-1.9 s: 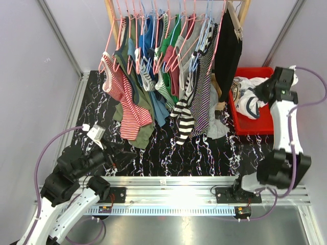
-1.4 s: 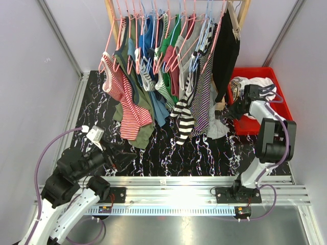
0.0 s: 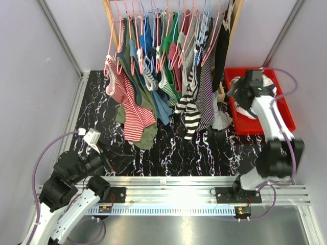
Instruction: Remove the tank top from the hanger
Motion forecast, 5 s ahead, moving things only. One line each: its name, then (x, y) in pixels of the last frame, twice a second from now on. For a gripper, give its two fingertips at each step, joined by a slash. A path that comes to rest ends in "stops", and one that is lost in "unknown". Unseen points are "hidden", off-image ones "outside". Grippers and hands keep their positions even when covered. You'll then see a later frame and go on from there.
robot's left gripper: (123, 148)/(135, 156) (124, 146)/(135, 154) (124, 147)/(135, 155) (122, 148)/(133, 157) (122, 149)/(133, 157) (121, 148)/(132, 156) (115, 145)/(128, 149) (111, 145)/(124, 151) (110, 145)/(124, 150) (113, 146)/(126, 152) (109, 147)/(122, 154)
robot's right gripper: (228, 96)/(240, 105) (216, 71)/(228, 74) (200, 46)/(213, 50) (198, 46)/(208, 50) (201, 50)/(214, 54) (204, 93)/(222, 94) (231, 134)/(231, 134) (234, 126)/(234, 126) (221, 116)/(230, 116) (213, 116)/(228, 115) (213, 116)/(228, 115)

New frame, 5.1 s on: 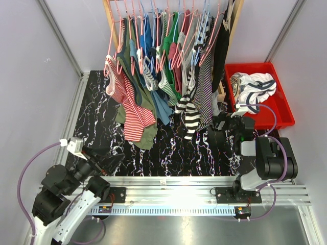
robot's left gripper: (110, 148)/(123, 154) (113, 149)/(125, 155) (113, 149)/(125, 155) (116, 146)/(127, 152) (118, 138)/(129, 145) (113, 139)/(124, 148) (113, 138)/(124, 147) (113, 139)/(123, 147) (111, 140)/(123, 148) stops
robot's right gripper: (213, 116)/(228, 115) (213, 116)/(228, 115) (213, 116)/(228, 115) (213, 116)/(228, 115) (213, 116)/(228, 115) (229, 96)/(245, 100) (222, 97)/(231, 97) (198, 47)/(208, 48) (195, 43)/(206, 46) (203, 50)/(206, 51) (205, 50)/(207, 50)

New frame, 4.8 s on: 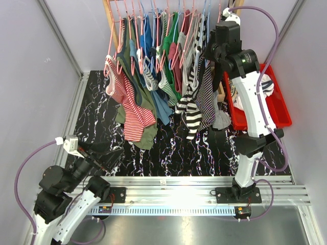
thin-striped black and white tank top: (205, 85) (205, 86) (207, 85) (213, 80) (234, 84) (232, 115) (179, 154) (175, 160) (171, 159) (168, 159) (176, 166)
light blue hanger: (207, 36) (206, 34) (215, 34) (224, 40) (253, 49) (246, 73) (169, 112) (165, 127) (165, 130) (171, 139) (173, 146)
robot's left gripper: (111, 141)/(123, 148) (111, 142)/(123, 148) (110, 142)/(122, 148) (111, 141)/(123, 148) (110, 141)/(121, 148) (109, 139)/(119, 149) (133, 145)/(140, 159) (134, 138)/(144, 149) (134, 138)/(134, 138) (119, 135)/(120, 135) (125, 137)/(125, 137)
robot's right gripper: (205, 51)/(207, 51) (205, 47)/(208, 47) (215, 42)/(217, 42) (234, 60)/(236, 60) (256, 95)/(258, 94) (290, 143)/(292, 140) (199, 134)/(199, 133) (201, 138)/(201, 137) (202, 138)/(203, 137) (210, 152)/(211, 150) (216, 161)/(217, 159)

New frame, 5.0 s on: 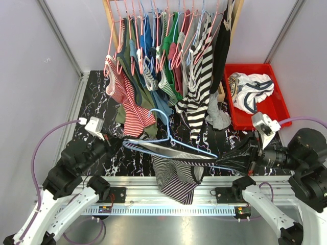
thin-striped black and white tank top: (176, 166) (180, 167) (181, 170) (182, 172) (181, 173) (181, 173) (181, 173) (181, 173) (181, 174) (181, 173) (184, 173)
light blue hanger: (173, 146) (173, 141) (174, 137) (174, 135) (169, 146) (164, 157) (162, 156) (162, 155) (162, 156) (162, 153) (162, 138)
robot's left gripper: (125, 137)/(125, 137) (116, 134)/(132, 140) (127, 144)/(134, 158) (107, 139)/(120, 151) (137, 163)/(135, 184) (135, 182)/(133, 190) (134, 177)/(134, 184) (132, 172)/(133, 183) (134, 180)/(132, 192) (133, 184)/(133, 184) (138, 173)/(138, 173)
robot's right gripper: (216, 161)/(217, 159) (219, 154)/(219, 152) (219, 131)/(221, 130) (207, 149)/(207, 148) (202, 161)/(201, 159) (203, 158)/(202, 156) (200, 150)/(200, 150) (203, 153)/(203, 153) (203, 151)/(203, 151) (200, 148)/(203, 139) (193, 137)/(209, 134)

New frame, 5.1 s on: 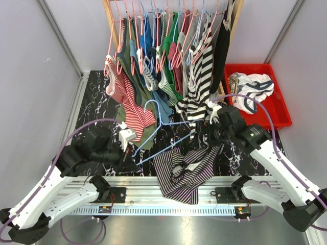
thin-striped black and white tank top: (185, 173) (183, 175) (181, 177) (195, 152) (252, 97) (252, 92) (251, 96) stops
light blue hanger: (162, 134) (131, 112) (131, 114) (129, 110) (127, 111) (125, 112) (141, 127) (160, 154) (161, 173) (161, 175) (160, 173)
robot's left gripper: (138, 168)/(138, 168) (122, 157)/(123, 157) (123, 157)/(124, 157) (123, 157)/(123, 157) (122, 159)/(122, 159) (122, 161)/(122, 161) (128, 172)/(128, 172) (131, 193)/(131, 193) (126, 208)/(126, 208) (125, 209)/(125, 209) (123, 206)/(123, 206)
robot's right gripper: (191, 144)/(207, 141) (177, 167)/(193, 162) (179, 180)/(189, 176) (205, 140)/(206, 140) (273, 73)/(274, 74) (257, 81)/(257, 81) (239, 92)/(248, 104) (218, 121)/(228, 124) (208, 159)/(207, 147) (198, 175)/(199, 163) (201, 180)/(201, 172)

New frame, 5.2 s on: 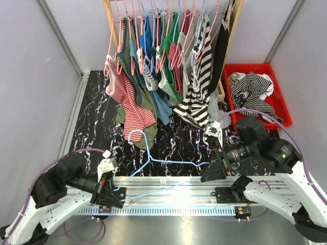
light blue hanger: (159, 171) (159, 172) (174, 147) (213, 101) (240, 57) (224, 34) (229, 31) (228, 32) (223, 33) stops
robot's left gripper: (123, 205)/(123, 206) (123, 204)/(123, 205) (119, 179)/(124, 196) (107, 160)/(119, 171) (112, 160)/(124, 170) (109, 162)/(120, 173) (109, 164)/(119, 175) (110, 165)/(120, 176) stops
robot's right gripper: (201, 180)/(201, 174) (200, 180)/(200, 179) (200, 175)/(200, 174) (245, 136)/(245, 136) (246, 99)/(246, 99) (218, 75)/(218, 75) (238, 70)/(238, 70) (226, 72)/(226, 72) (225, 67)/(226, 67) (230, 57)/(230, 57) (224, 57)/(224, 57)

